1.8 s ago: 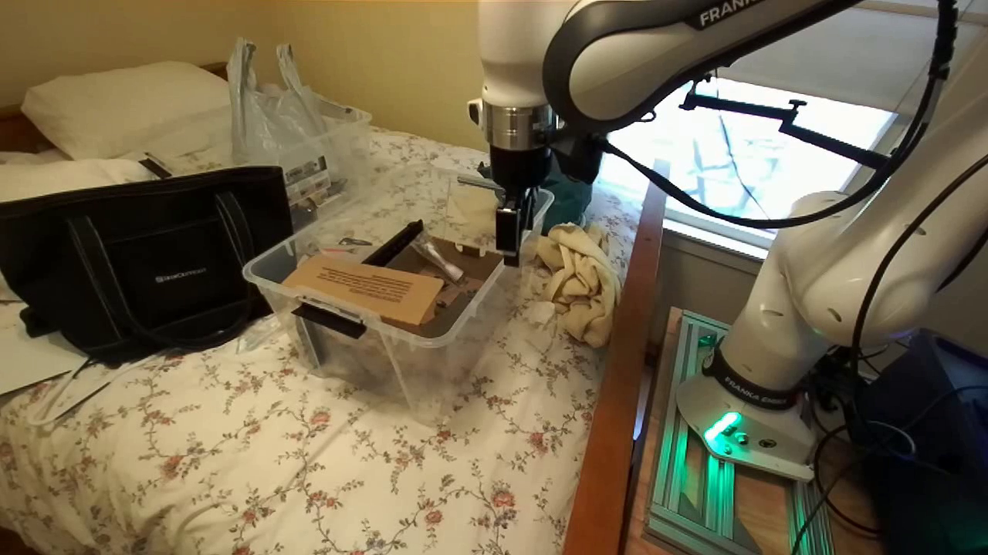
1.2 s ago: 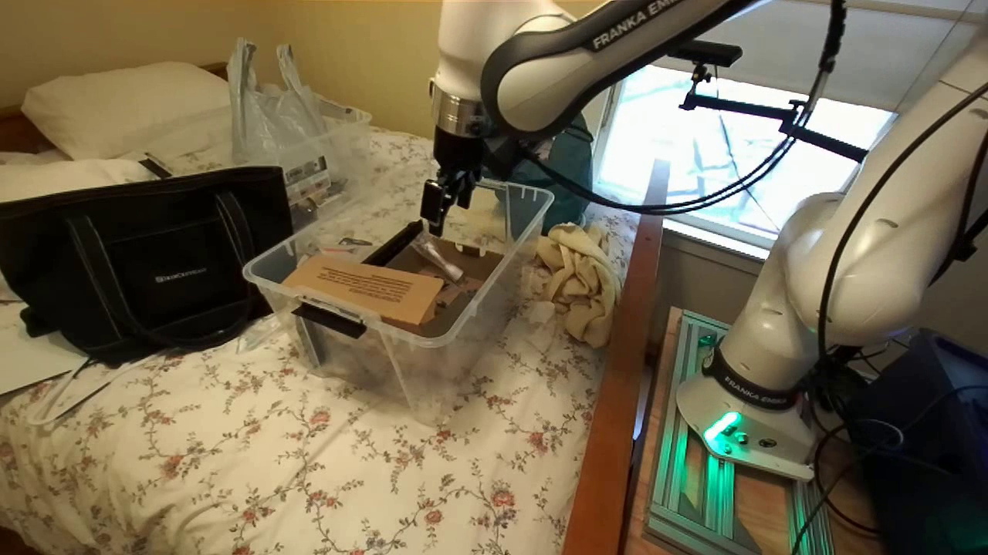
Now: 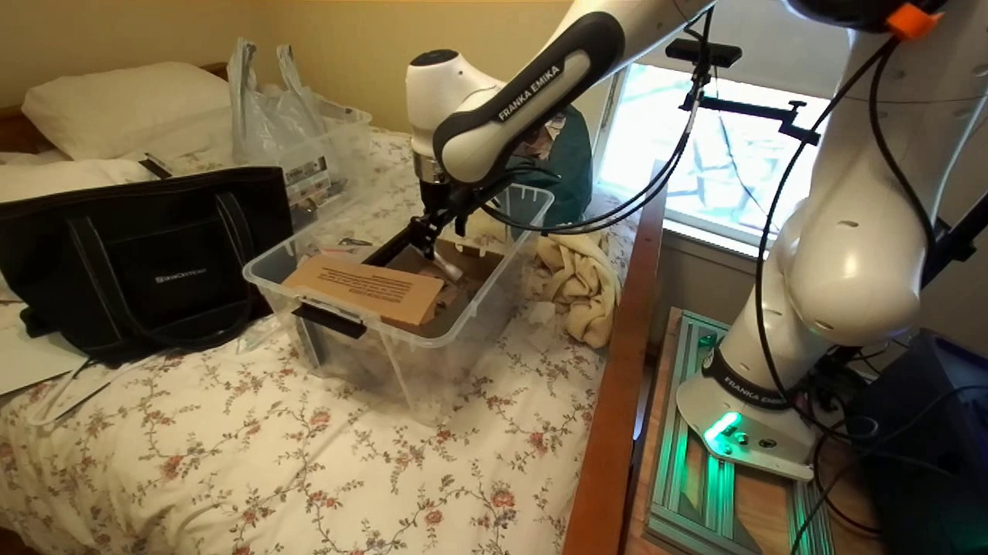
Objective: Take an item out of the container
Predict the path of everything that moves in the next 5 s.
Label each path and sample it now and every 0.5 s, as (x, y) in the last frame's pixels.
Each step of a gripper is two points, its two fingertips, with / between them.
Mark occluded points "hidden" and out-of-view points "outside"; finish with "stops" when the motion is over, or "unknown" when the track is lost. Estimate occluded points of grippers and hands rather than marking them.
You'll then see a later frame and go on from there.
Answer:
gripper: (459, 234)/(430, 256) (448, 250)/(421, 272) (449, 257)/(423, 278) (446, 268)/(421, 288) (443, 273)/(417, 292) (445, 275)/(420, 293) (444, 278)/(419, 295) (437, 283)/(422, 293) (435, 281)/(421, 289) (432, 280)/(419, 288) (437, 267)/(423, 275)

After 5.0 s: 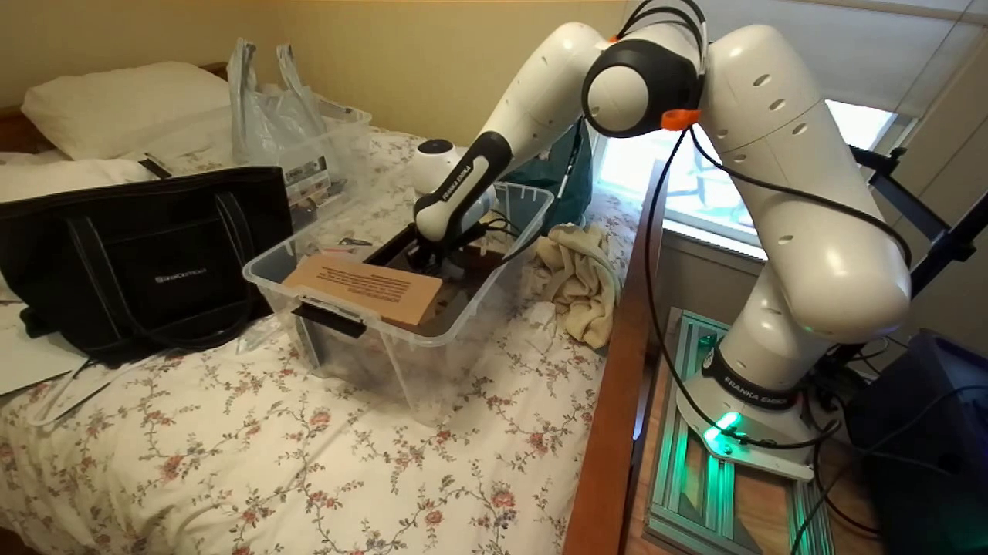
small silvery item: hidden (420, 259) (420, 259) (408, 231) (401, 208) (399, 196) (395, 186) (386, 176) (383, 173) (381, 169) (364, 165)
gripper: (437, 267)/(423, 275) (433, 255)/(418, 262) (433, 256)/(418, 262) (417, 231)/(399, 233) (405, 203)/(387, 204) (405, 194)/(387, 195) (402, 180)/(384, 182) (389, 168)/(370, 170) (391, 169)/(372, 171) (391, 169)/(372, 170) (372, 157)/(355, 161)

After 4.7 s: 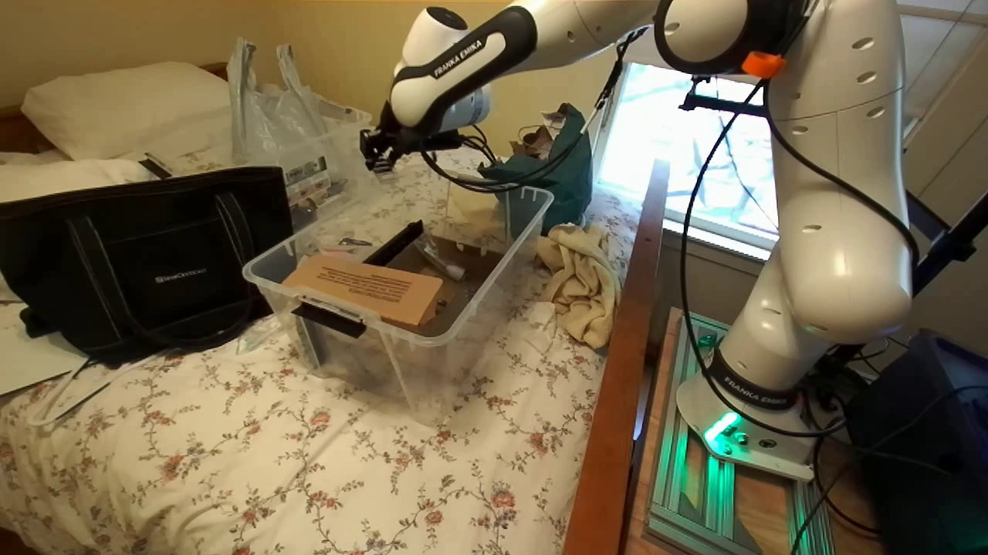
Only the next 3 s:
small silvery item: (380, 168) (357, 164) (340, 179) (334, 183) stops
gripper: (388, 164)/(370, 166) (361, 160)/(345, 165) (345, 170)/(330, 178) (338, 175)/(324, 183) (339, 173)/(317, 186) (344, 161)/(318, 175) (354, 145)/(327, 157)

